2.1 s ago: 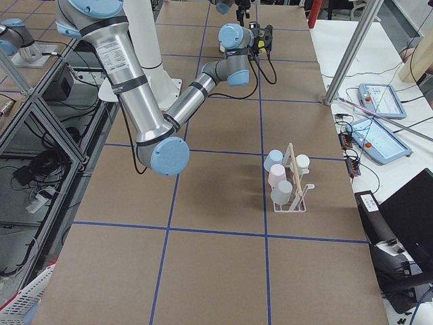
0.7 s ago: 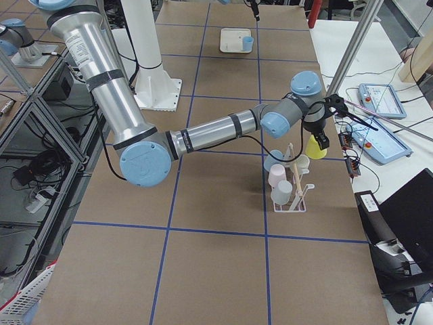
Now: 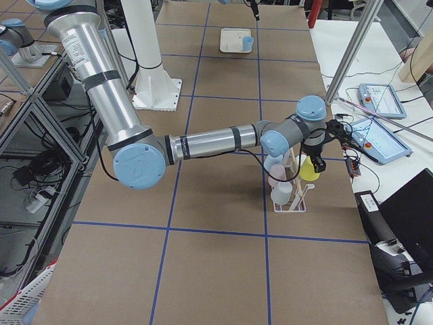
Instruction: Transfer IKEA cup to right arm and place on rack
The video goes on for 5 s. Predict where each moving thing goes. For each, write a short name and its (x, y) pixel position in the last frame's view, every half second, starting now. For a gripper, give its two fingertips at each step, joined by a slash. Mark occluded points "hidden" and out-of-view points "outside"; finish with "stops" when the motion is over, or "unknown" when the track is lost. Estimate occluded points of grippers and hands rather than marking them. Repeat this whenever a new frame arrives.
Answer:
yellow cup: (309, 169) (308, 171) (307, 172) (307, 174) (305, 176) stops
light blue cup: (248, 43) (248, 43) (248, 43) (248, 43) (248, 43) (248, 43) (247, 43) (247, 42) (247, 41) (249, 35) (247, 29)
robot's left gripper: (256, 16)/(258, 20) (255, 16)/(256, 19) (254, 15)/(255, 19) (253, 16)/(255, 19) (251, 17)/(253, 21) (248, 21)/(251, 26) (244, 32)/(245, 37) (244, 37)/(245, 40) (245, 38)/(245, 38) (247, 30)/(247, 30) (248, 25)/(248, 25)
robot's right gripper: (310, 158)/(317, 170) (308, 160)/(316, 173) (307, 160)/(314, 173) (303, 161)/(310, 174) (302, 159)/(312, 176) (305, 153)/(315, 170) (304, 140)/(313, 158) (299, 138)/(308, 156) (298, 141)/(306, 159) (297, 120)/(302, 138) (276, 81)/(277, 100)

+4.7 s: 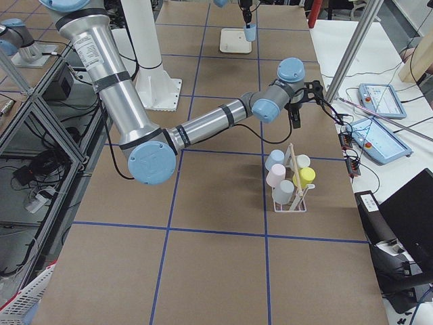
light blue cup: (250, 32) (246, 27) (241, 22) (238, 18) (234, 13) (231, 9) (226, 7) (223, 6) (222, 6) (236, 18) (253, 34)
robot's left gripper: (248, 28)/(248, 28) (247, 24)/(247, 24) (240, 22)/(240, 22) (233, 18)/(233, 18) (224, 13)/(225, 13) (222, 11)/(222, 11) (219, 11)/(219, 11) (217, 12)/(218, 11) (216, 13)/(218, 11) (217, 15)/(225, 5) (227, 27)/(235, 13)
robot's right gripper: (291, 107)/(295, 125) (269, 71)/(269, 89) (253, 45)/(251, 65) (238, 26)/(236, 46) (231, 10)/(229, 31) (225, 2)/(223, 23) (225, 1)/(223, 21) (226, 1)/(224, 20) (226, 2)/(224, 17) (227, 2)/(226, 17) (246, 14)/(245, 30)

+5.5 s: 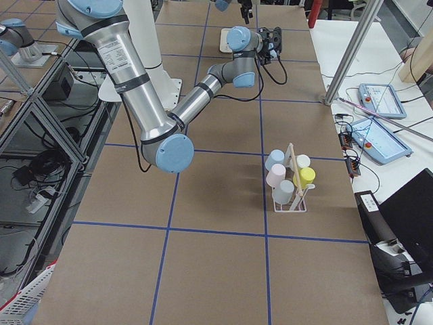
light blue cup: (272, 50) (292, 84) (312, 118) (327, 149) (319, 170) (314, 182) (312, 185) (311, 187) (311, 190) stops
robot's left gripper: (247, 23)/(251, 17) (260, 10)/(259, 13) (258, 5)/(256, 13) (254, 6)/(251, 14) (253, 6)/(250, 14) (252, 6)/(250, 14) (252, 6)/(250, 14) (253, 6)/(250, 13) (252, 6)/(250, 13) (249, 6)/(246, 13) (248, 1)/(245, 8)
robot's right gripper: (271, 42)/(271, 56) (298, 71)/(300, 85) (323, 108)/(327, 121) (330, 140)/(337, 152) (324, 163)/(330, 177) (318, 173)/(323, 187) (316, 174)/(321, 189) (314, 177)/(319, 191) (312, 173)/(320, 192) (301, 171)/(308, 190) (268, 164)/(272, 185)

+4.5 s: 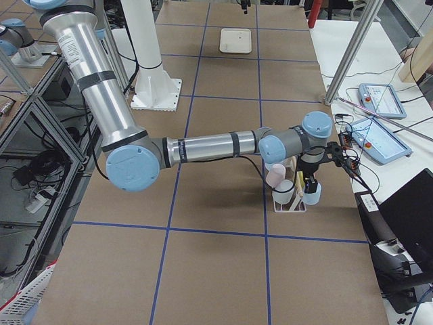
robot's left gripper: (249, 6)/(246, 13) (249, 1)/(245, 8) outside/(244, 3) outside/(242, 1) outside/(246, 0) outside outside outside stops
robot's right gripper: (299, 171)/(306, 191) (266, 163)/(269, 184) (236, 172)/(236, 193) (233, 182)/(232, 203) (238, 180)/(237, 201) (238, 177)/(238, 199) (237, 179)/(237, 200) (236, 180)/(235, 201) (236, 180)/(236, 201) (236, 180)/(235, 202) (235, 186)/(232, 209)

